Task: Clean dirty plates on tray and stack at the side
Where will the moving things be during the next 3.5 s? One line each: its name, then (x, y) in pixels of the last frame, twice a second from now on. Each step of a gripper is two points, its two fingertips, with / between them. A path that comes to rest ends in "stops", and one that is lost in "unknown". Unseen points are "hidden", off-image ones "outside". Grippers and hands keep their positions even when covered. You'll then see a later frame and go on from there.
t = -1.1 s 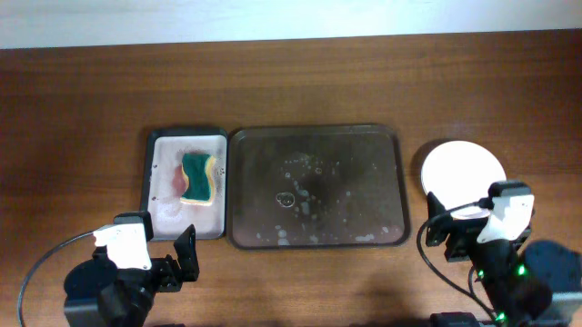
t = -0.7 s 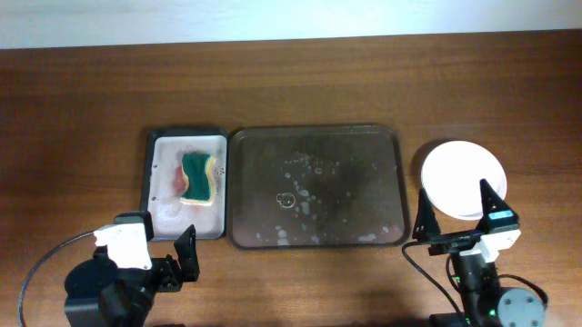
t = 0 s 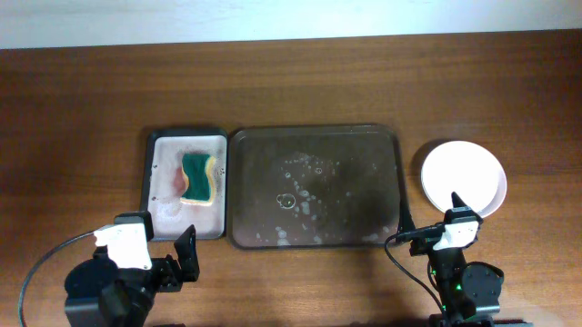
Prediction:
robot's left gripper: (139, 233)/(192, 229) (139, 233)/(192, 229) (139, 233)/(192, 229) (161, 216)/(210, 219) (164, 206)/(213, 212) stops

